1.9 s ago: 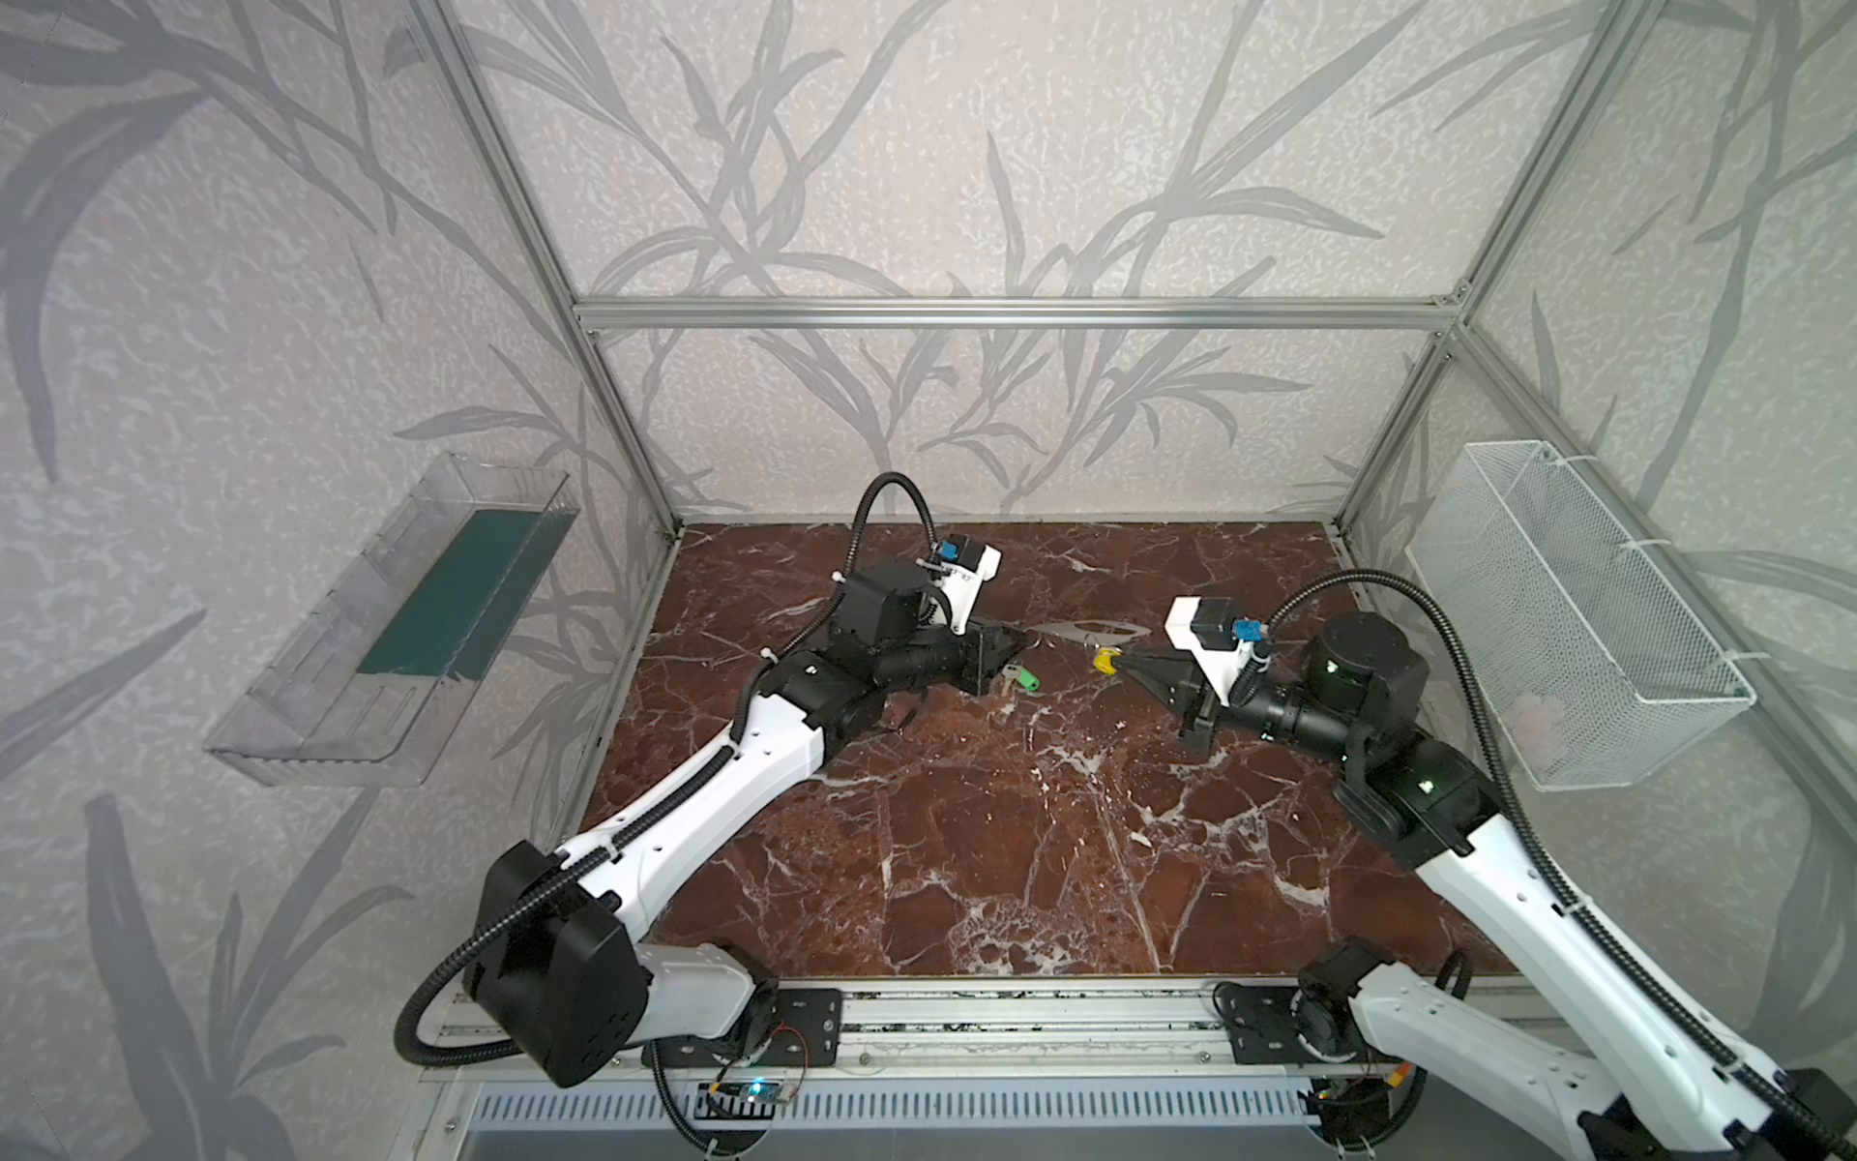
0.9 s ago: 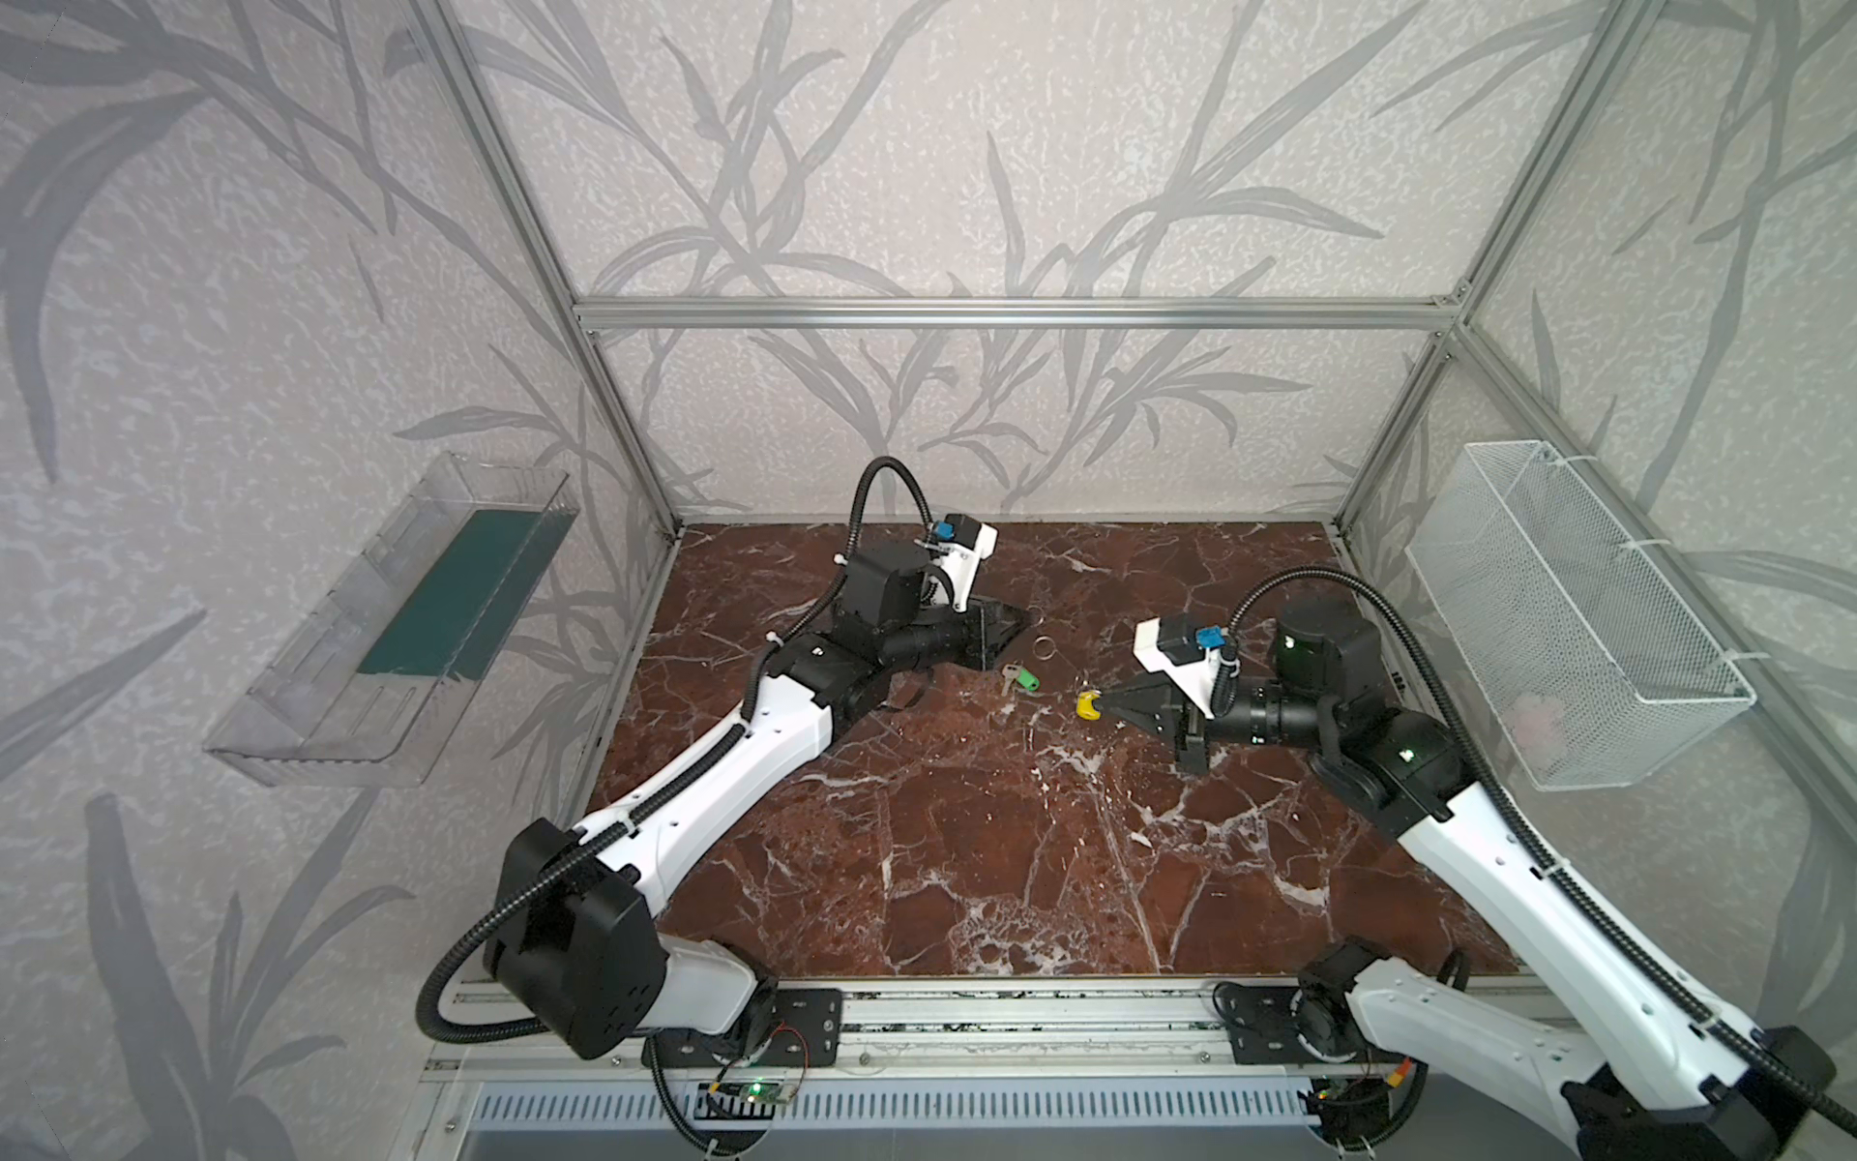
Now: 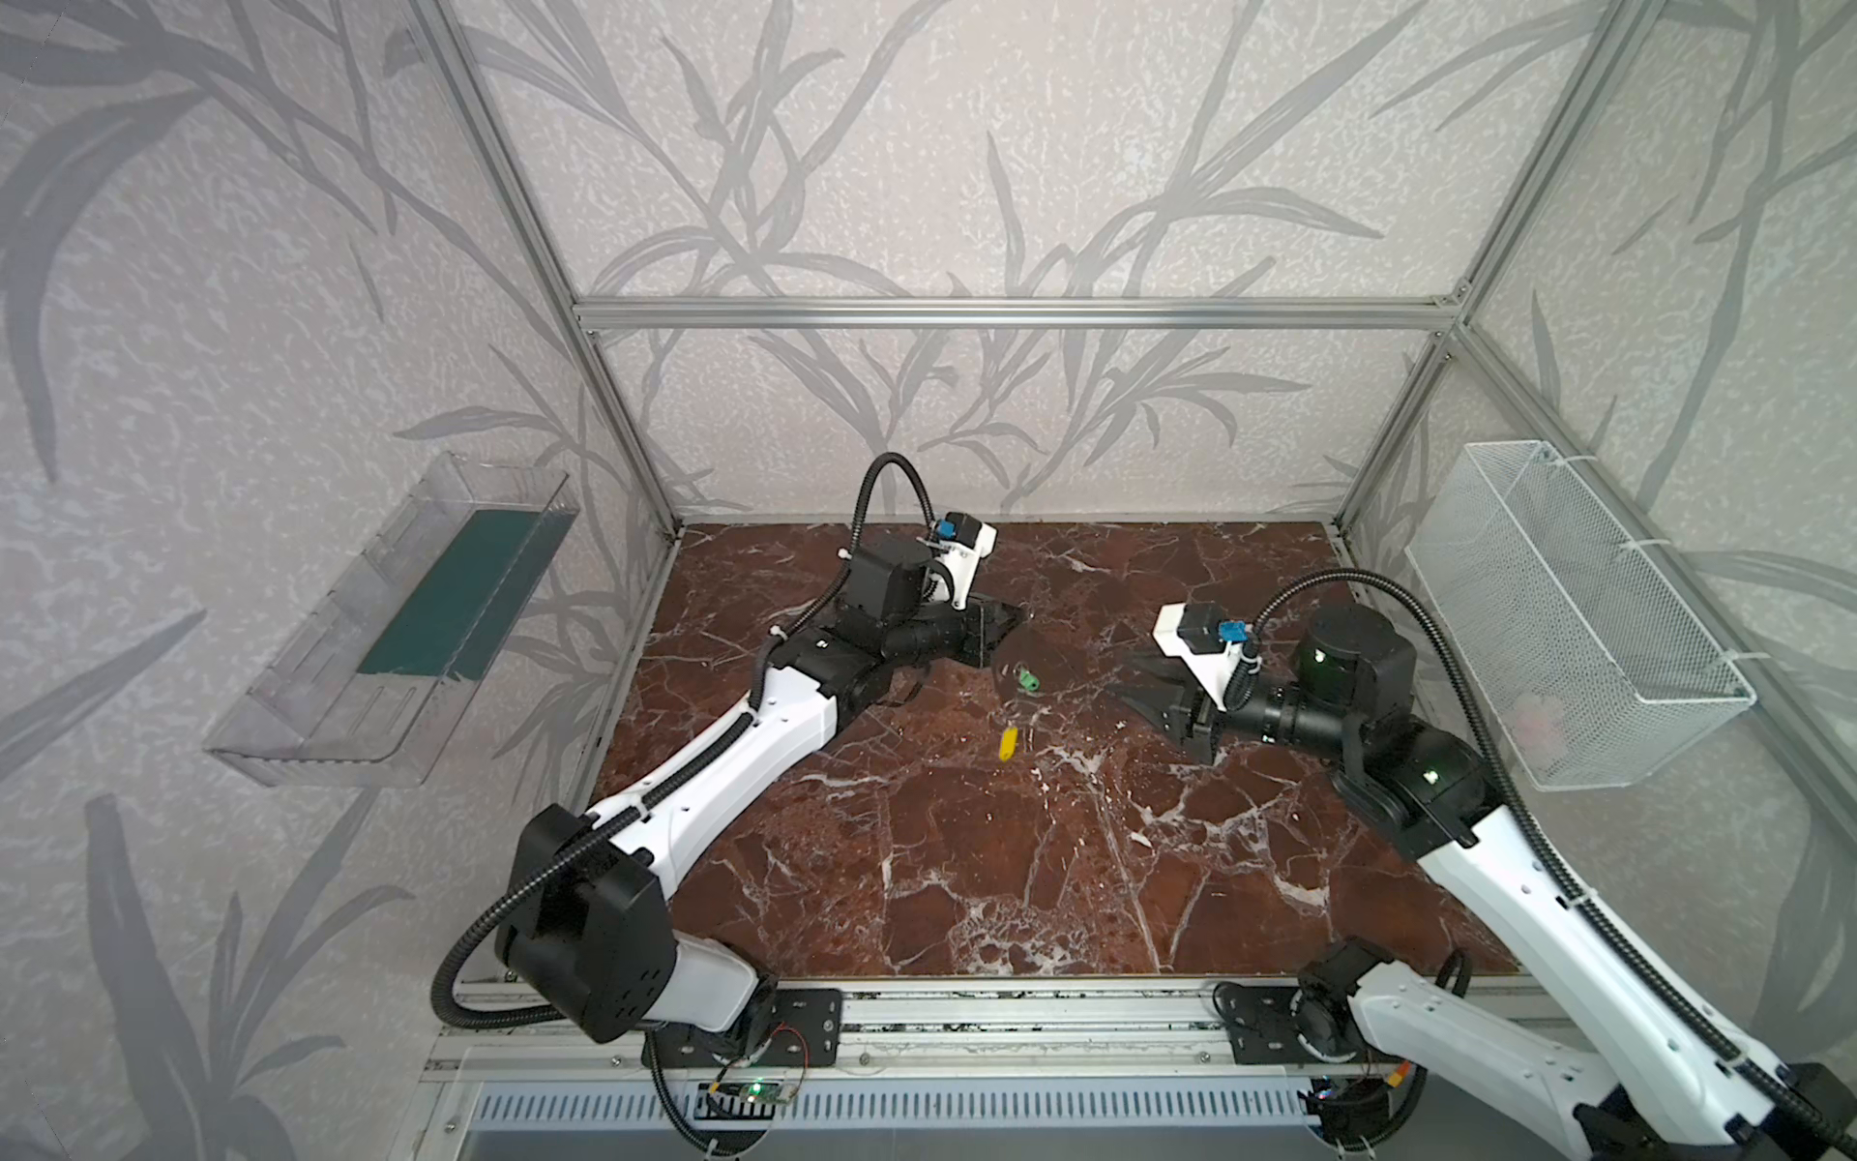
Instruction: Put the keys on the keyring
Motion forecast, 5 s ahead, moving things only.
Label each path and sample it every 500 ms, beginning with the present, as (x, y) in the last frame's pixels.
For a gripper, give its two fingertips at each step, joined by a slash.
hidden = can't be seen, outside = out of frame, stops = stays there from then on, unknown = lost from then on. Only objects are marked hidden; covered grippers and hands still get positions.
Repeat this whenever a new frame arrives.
flat metal keyring plate: (1018, 670) (1027, 662) (1016, 668) (1004, 682) (992, 704) (980, 723) stops
key with yellow tag: (1007, 743) (1050, 726) (1027, 731) (1015, 739) (1010, 754) (992, 781) (993, 782) (1006, 776) (1001, 779) stops
left gripper: (1027, 610)/(1027, 618) (1018, 604)/(1018, 612) (1007, 610)/(1007, 618) (992, 634)/(992, 640) (980, 659)/(980, 668) (974, 669)/(974, 677) stops
right gripper: (1117, 679)/(1117, 702) (1114, 670)/(1111, 691) (1105, 650)/(1105, 668) (1074, 667)/(1077, 682) (1040, 661)/(1045, 678) (1016, 668)/(1025, 686) stops

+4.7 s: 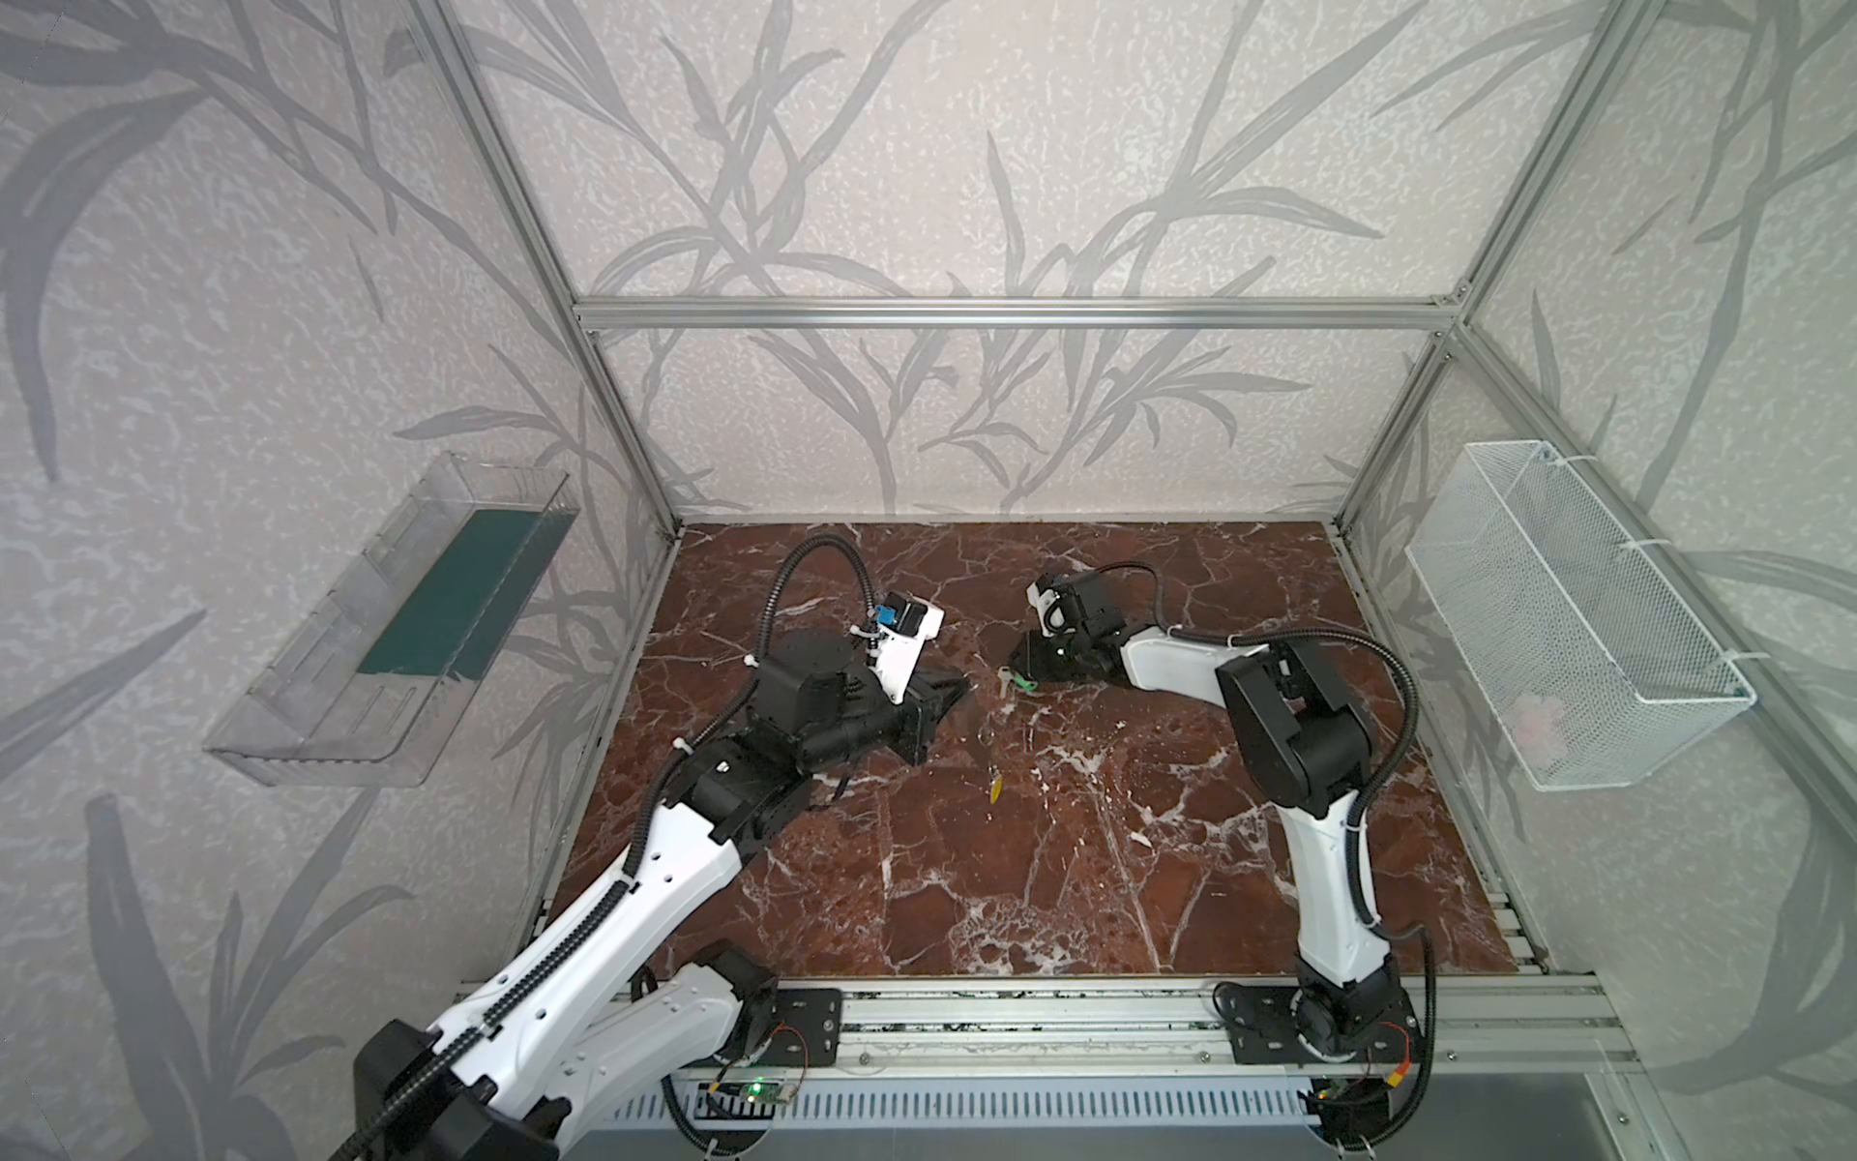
flat metal keyring plate: (978, 729) (976, 730) (975, 731) (975, 731) (975, 731) (983, 721) (991, 710) (1006, 704) (1022, 700) (1038, 695) (1042, 695)
key with yellow tag: (995, 784) (992, 785) (990, 787) (991, 787) (992, 787) (998, 777) (1003, 768) (1019, 762) (1039, 758) (1058, 753) (1061, 754)
key with green tag: (1021, 685) (1023, 685) (1024, 685) (1024, 687) (1024, 688) (1044, 652) (1064, 617) (1065, 621) (1063, 636) (1060, 650) (1056, 654)
left gripper: (969, 679)/(969, 688) (967, 681)/(967, 690) (966, 682)/(966, 691) (966, 682)/(966, 691) (966, 682)/(966, 691) (975, 670)/(975, 679) (985, 658)/(985, 667) (999, 651)/(999, 660) (1014, 646)/(1014, 654) (1030, 640)/(1030, 648) (1035, 639)/(1035, 648)
right gripper: (1013, 670)/(1018, 682) (1013, 672)/(1018, 680) (1013, 673)/(1018, 679) (1013, 673)/(1018, 679) (1013, 673)/(1018, 679) (1036, 636)/(1041, 644) (1060, 599)/(1063, 608) (1064, 601)/(1066, 609) (1063, 613)/(1064, 620) (1062, 625)/(1062, 631) (1058, 628)/(1058, 635)

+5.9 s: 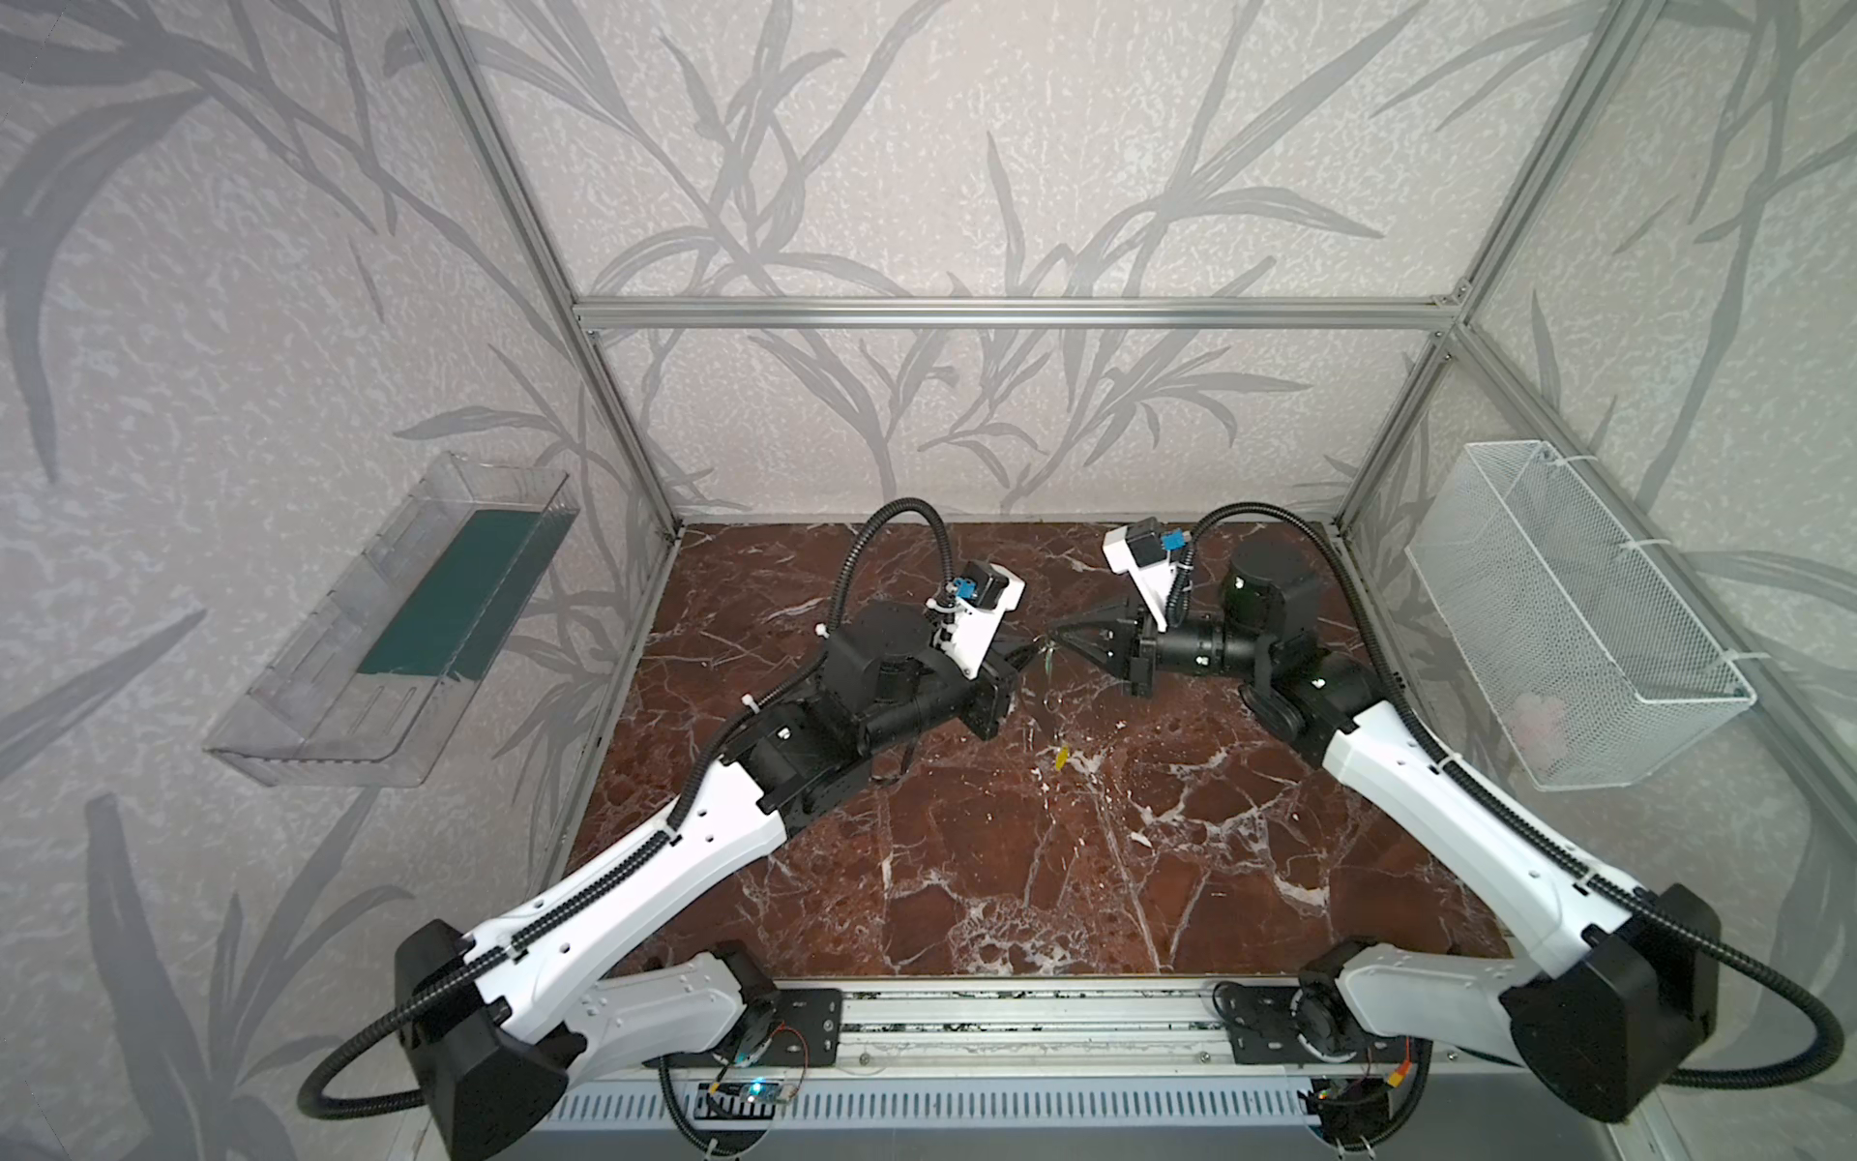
key with yellow tag: (1059, 758) (1059, 758) (1062, 755) (1053, 758) (1053, 756) (1063, 757) (1073, 760) (1065, 759) (1057, 758) (1048, 758) (1010, 763)
right gripper: (1050, 630)/(1050, 639) (1050, 630)/(1050, 639) (1050, 627)/(1050, 636) (1050, 624)/(1050, 633) (1055, 612)/(1058, 634) (1064, 622)/(1066, 643) (1067, 638)/(1067, 654) (1063, 643)/(1063, 656) (1060, 648)/(1060, 658) (1059, 659)/(1059, 668) (1053, 670)/(1053, 679)

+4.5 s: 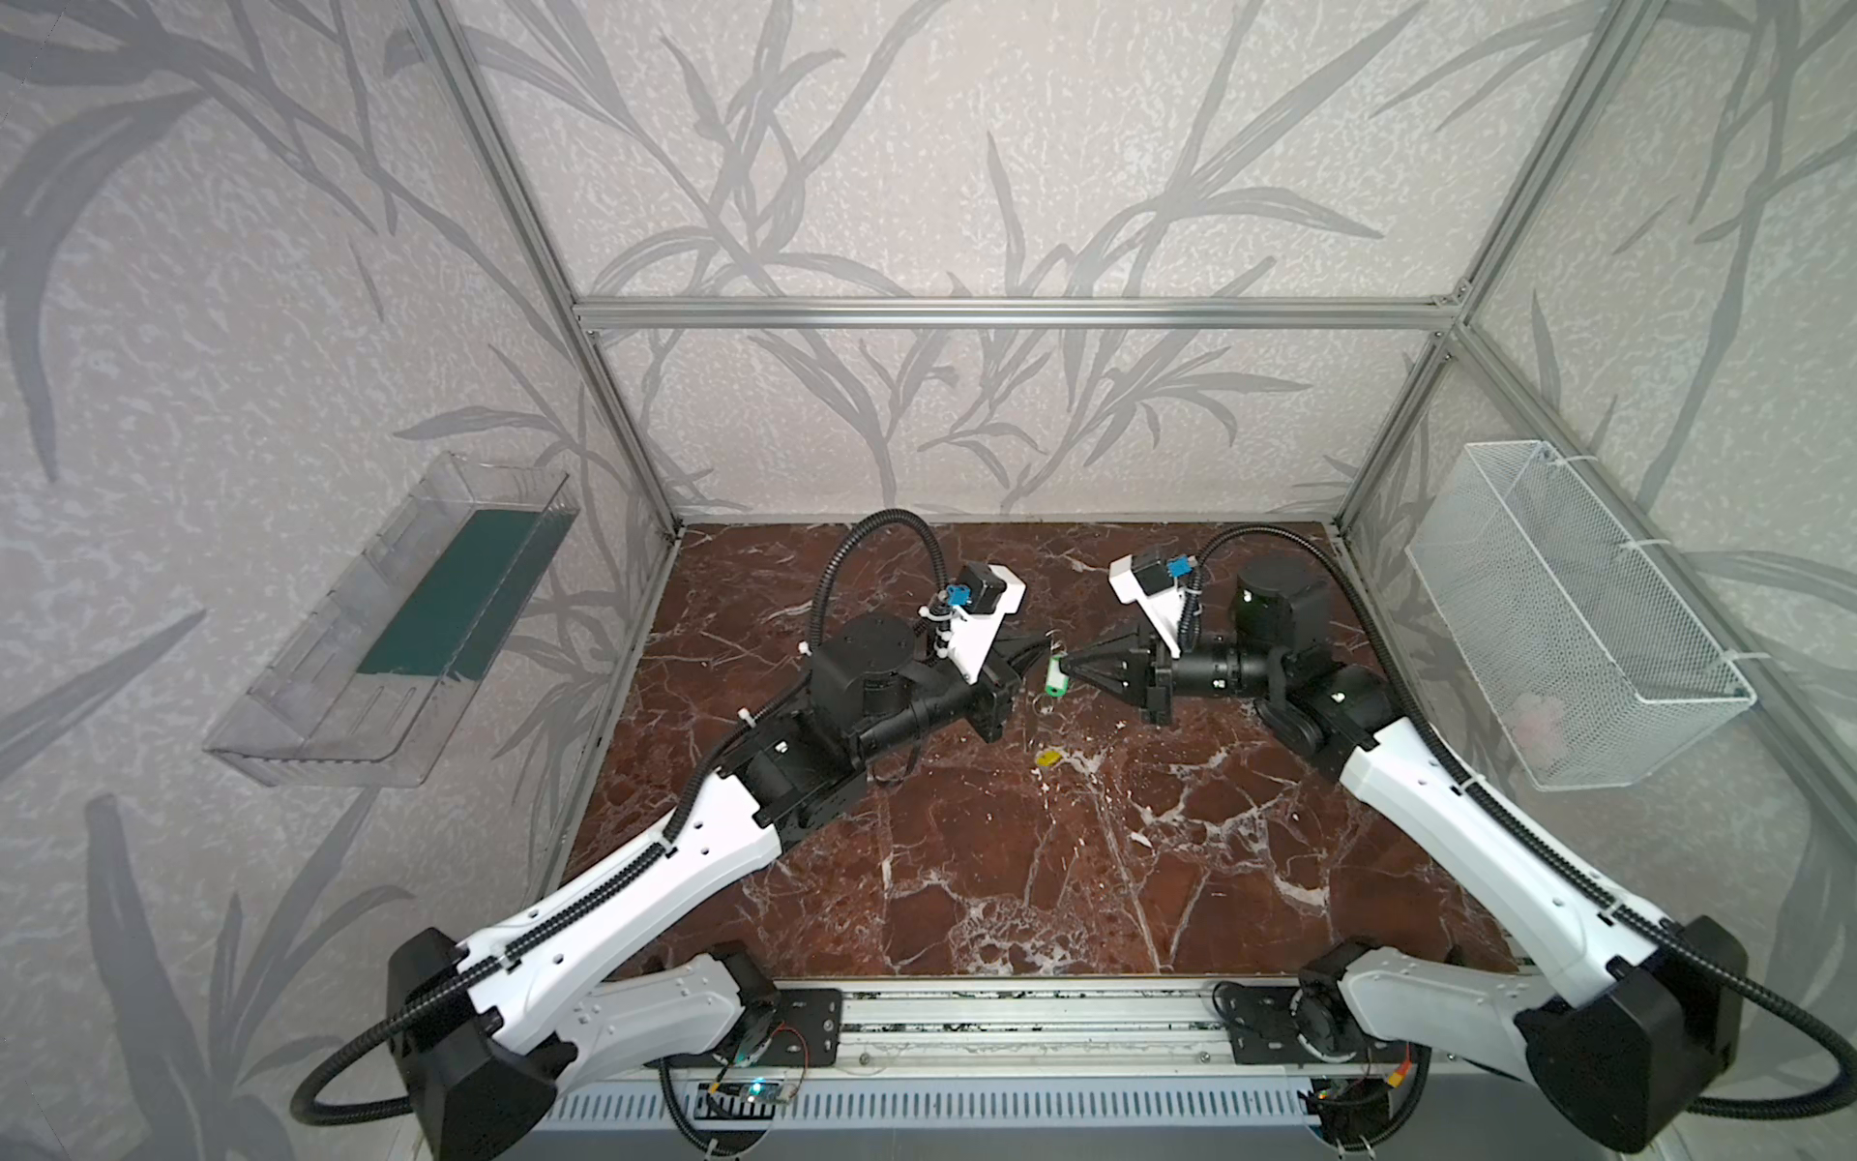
flat metal keyring plate: (1039, 700) (1024, 702) (1056, 717) (1062, 726) (1071, 720) stops
key with yellow tag: (1048, 758) (1010, 763) (1062, 787) (1062, 801) (1085, 787) (1074, 787) (1068, 779) (1086, 769) (1075, 776) stops

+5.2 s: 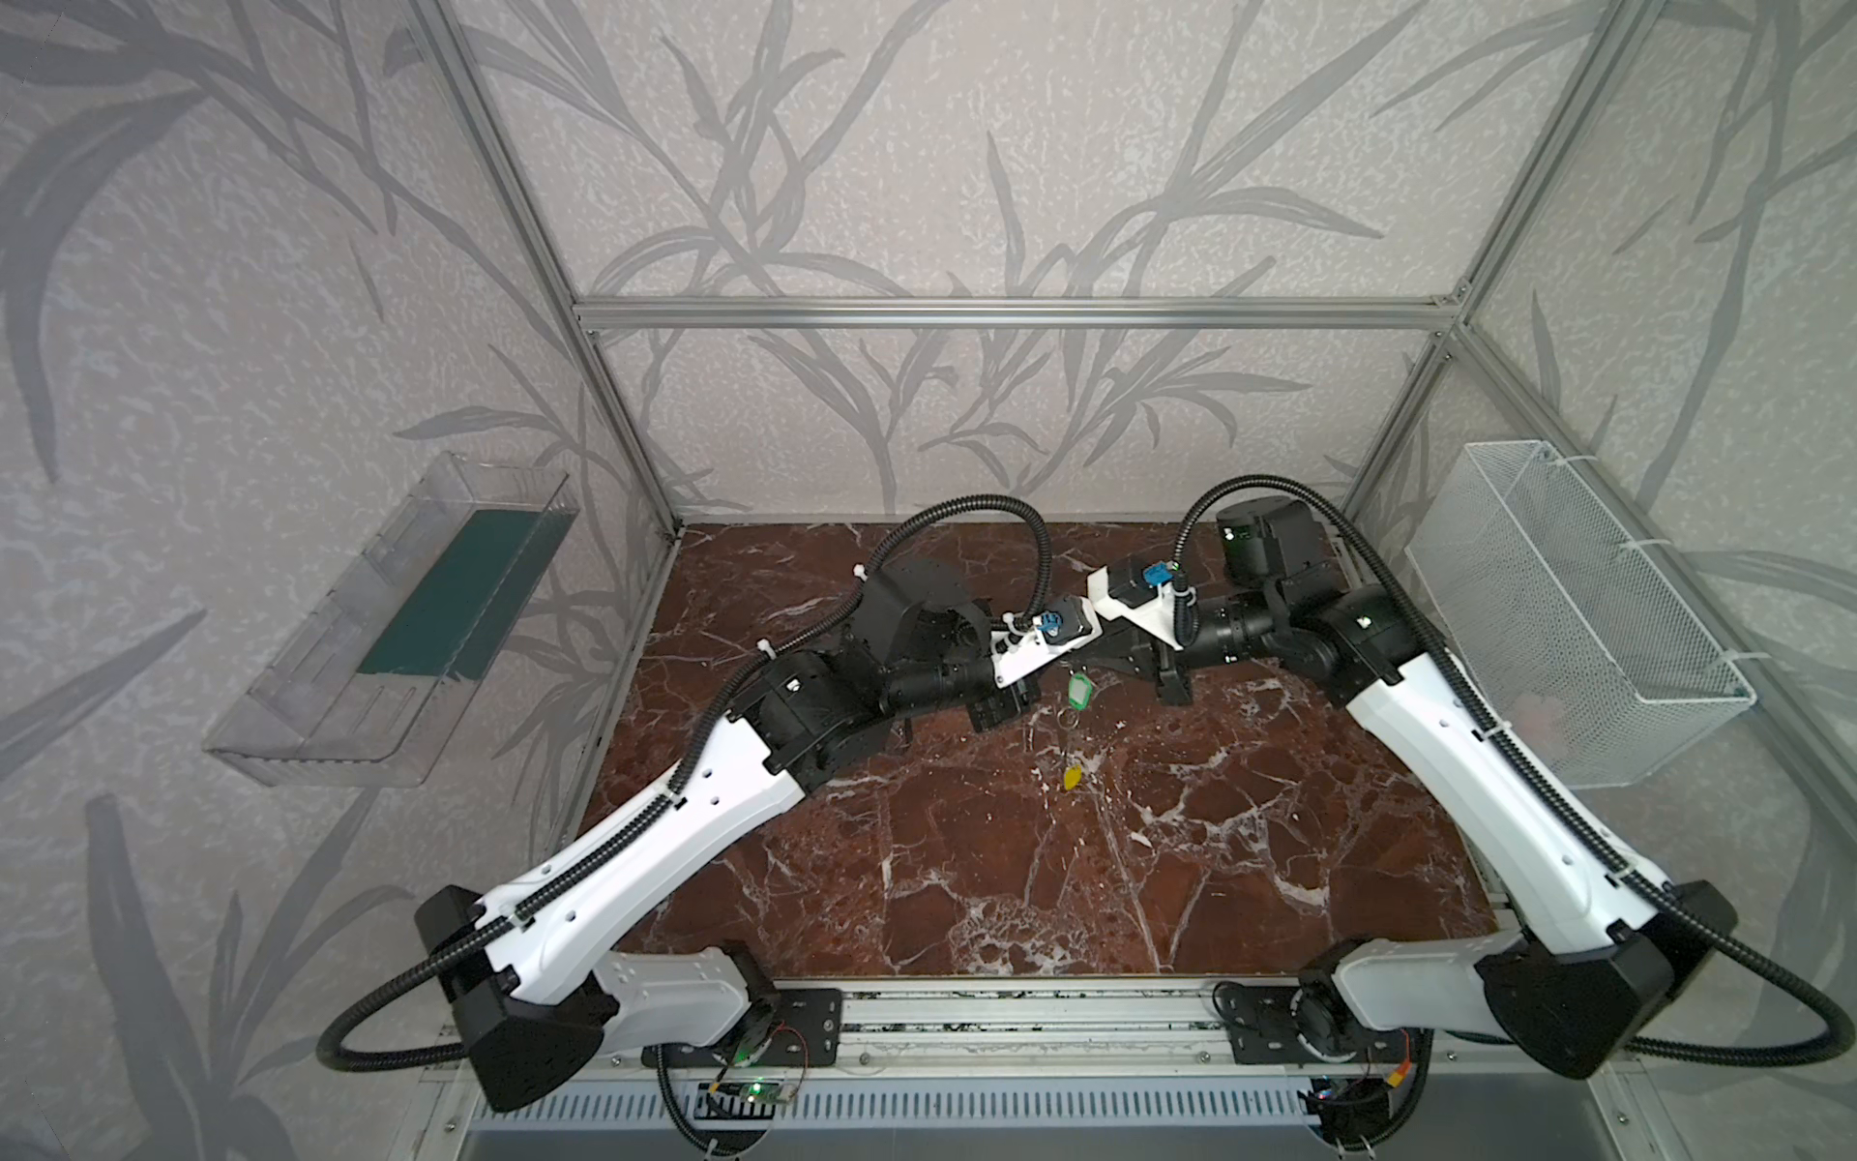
flat metal keyring plate: (1074, 714) (1075, 716) (1076, 716) (1073, 714) (1071, 713) (1069, 712) (1060, 698) (1048, 665) stops
key with yellow tag: (1074, 778) (1072, 782) (1069, 782) (1065, 778) (1064, 777) (1063, 776) (1062, 763) (1053, 729) (1056, 731) (1065, 734) (1072, 739)
key with green tag: (1079, 688) (1081, 690) (1082, 690) (1082, 688) (1080, 687) (1078, 686) (1069, 670) (1059, 630) stops
left gripper: (1082, 644)/(1068, 665) (1086, 648)/(1075, 663) (1085, 650)/(1078, 661) (1079, 650)/(1076, 658) (1074, 648)/(1071, 656) (1070, 646)/(1067, 654) (1058, 633)/(1057, 641) (1045, 601)/(1045, 610) stops

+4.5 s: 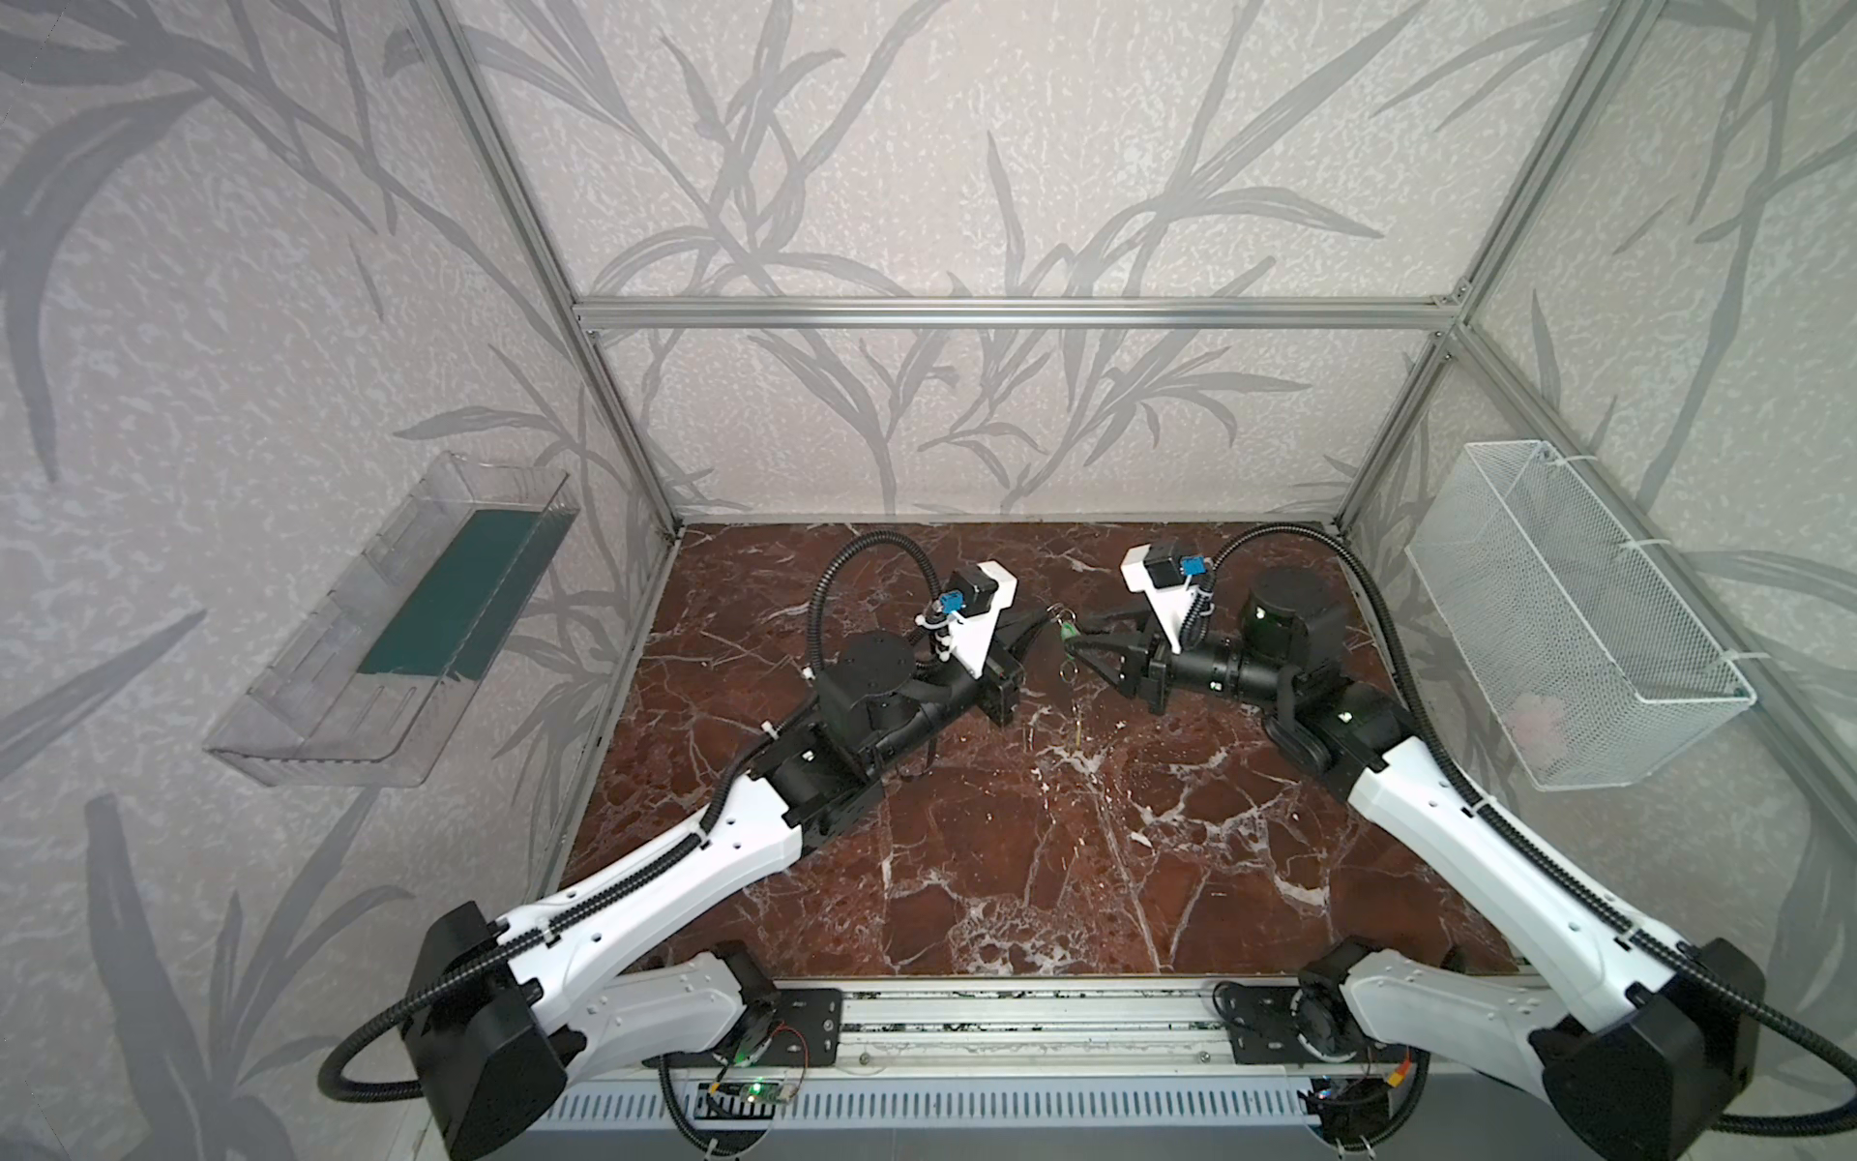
flat metal keyring plate: (1056, 670) (1059, 673) (1057, 673) (1044, 676) (1036, 682) (1038, 680) (1017, 697) (980, 726) (943, 755) (920, 764) (915, 759)
key with yellow tag: (1065, 734) (1072, 739) (1067, 738) (1044, 740) (1028, 751) (1033, 748) (1009, 751) (965, 760) (920, 769) hidden (894, 760)
key with green tag: (1068, 630) (1070, 640) (1068, 646) (1063, 654) (1057, 664) (1054, 665) hidden hidden hidden hidden hidden
left gripper: (1050, 607)/(1050, 615) (1053, 607)/(1053, 615) (1053, 607)/(1053, 615) (1056, 611)/(1056, 620) (1054, 612)/(1054, 621) (1053, 612)/(1053, 621) (1047, 613)/(1050, 622) (1038, 614)/(1044, 623) (1028, 615)/(1038, 624) (976, 622)/(992, 631) (895, 661)/(922, 663)
right gripper: (1068, 627)/(1068, 647) (1065, 634)/(1065, 645) (1063, 638)/(1063, 647) (1057, 648)/(1057, 657) (1051, 658)/(1051, 667) stops

